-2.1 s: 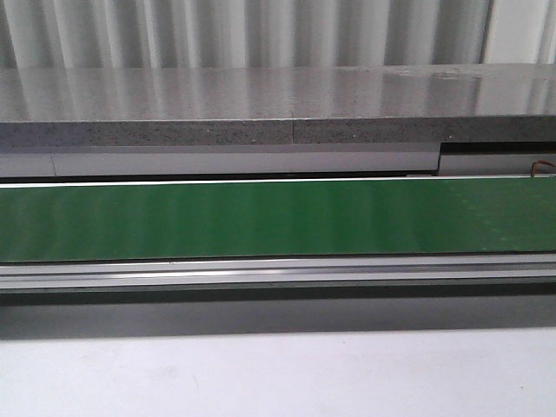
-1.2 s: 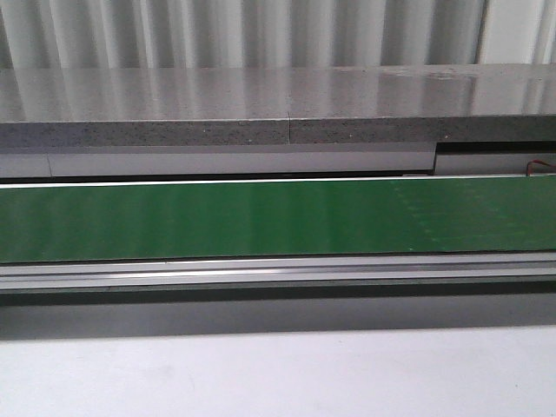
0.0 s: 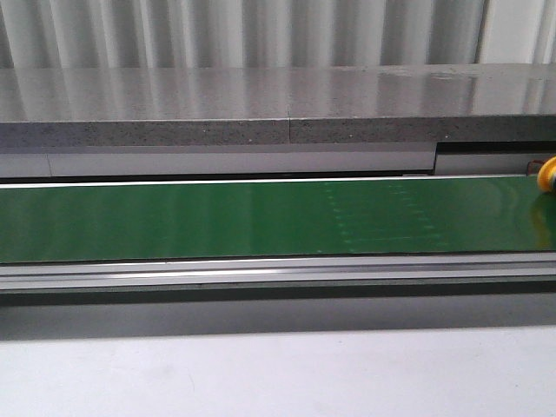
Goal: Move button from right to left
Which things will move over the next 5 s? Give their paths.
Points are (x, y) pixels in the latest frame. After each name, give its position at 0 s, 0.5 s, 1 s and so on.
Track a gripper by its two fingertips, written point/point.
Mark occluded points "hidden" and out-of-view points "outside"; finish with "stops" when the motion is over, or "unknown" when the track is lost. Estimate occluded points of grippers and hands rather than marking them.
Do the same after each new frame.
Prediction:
yellow push button with black and blue body: (553, 178) (541, 186) (524, 191) (498, 193) (467, 193) (435, 194) (405, 195) (373, 196) (342, 197) (311, 197) (279, 198)
robot's left gripper: outside outside outside outside outside outside outside outside outside outside (23, 117)/(112, 96)

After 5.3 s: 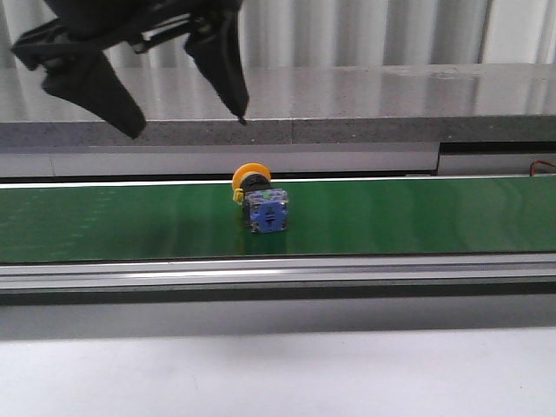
yellow push button with black and blue body: (260, 198) (228, 199) (203, 199) (111, 114) hidden hidden hidden hidden hidden hidden hidden
robot's left gripper: (150, 147)/(231, 133) (198, 208)/(270, 205) (197, 236)/(239, 238) (69, 111)/(111, 121) outside outside outside outside outside outside outside

